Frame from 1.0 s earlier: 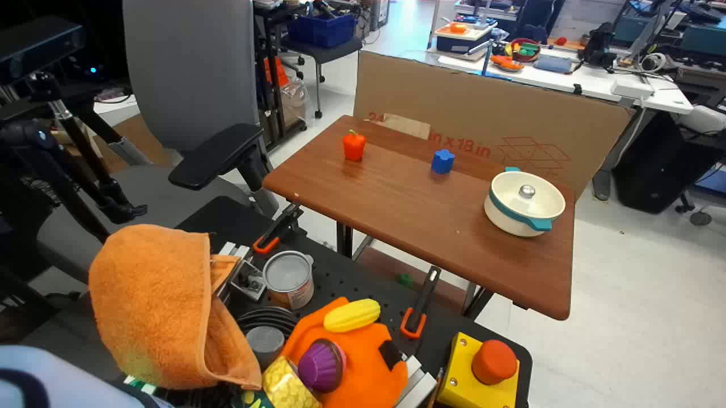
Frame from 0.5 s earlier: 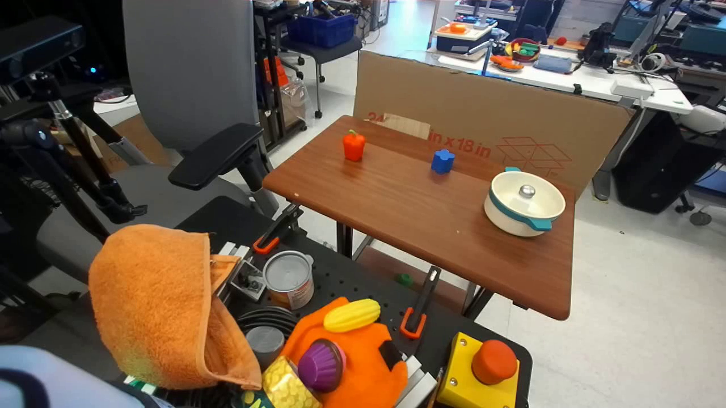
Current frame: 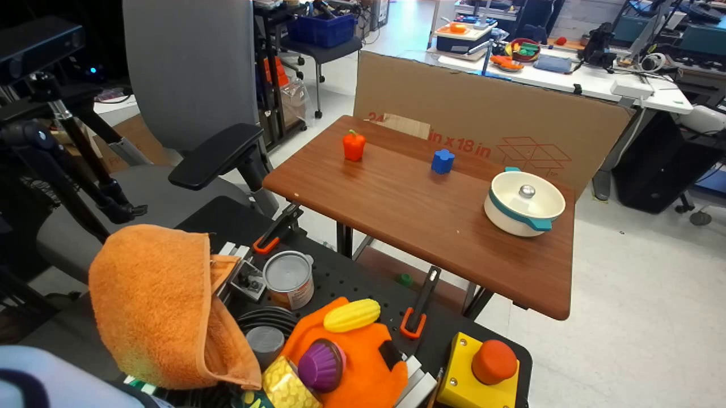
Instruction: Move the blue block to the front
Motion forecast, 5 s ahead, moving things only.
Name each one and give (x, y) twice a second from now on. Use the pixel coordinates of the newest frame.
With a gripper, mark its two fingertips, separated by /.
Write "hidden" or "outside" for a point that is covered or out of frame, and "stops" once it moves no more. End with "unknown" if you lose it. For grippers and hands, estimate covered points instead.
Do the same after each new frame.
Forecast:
blue star-shaped block: (442, 161) (442, 161) (442, 161) (442, 161) (442, 161) (442, 161) (442, 161) (438, 158) (424, 144) (381, 166) (365, 195)
gripper: outside (555, 53)/(467, 16) (481, 88)/(425, 65) (473, 116)/(432, 97) (464, 144)/(429, 127) (459, 154)/(428, 137) (458, 163)/(434, 149) (449, 165)/(437, 159) (432, 151)/(418, 144) (389, 174)/(373, 167) (376, 200)/(359, 193)

